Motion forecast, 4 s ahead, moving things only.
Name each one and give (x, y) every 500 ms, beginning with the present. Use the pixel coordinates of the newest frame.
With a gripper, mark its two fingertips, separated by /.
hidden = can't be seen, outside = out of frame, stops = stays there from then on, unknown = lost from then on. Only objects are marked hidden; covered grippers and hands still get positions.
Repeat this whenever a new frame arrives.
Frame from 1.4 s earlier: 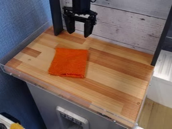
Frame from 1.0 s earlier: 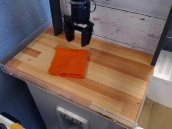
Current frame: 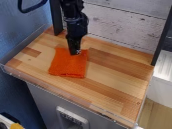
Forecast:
orange folded cloth: (69, 63) (69, 63) (69, 62) (69, 61) (67, 61) (64, 61) stops
black robot gripper: (73, 50)/(75, 55) (74, 52)/(75, 58) (74, 54)/(74, 61) (72, 55)/(74, 62) (69, 52)/(76, 58) (66, 49)/(78, 55) (67, 43)/(83, 48) (69, 36)/(87, 40) (72, 34)/(91, 39)

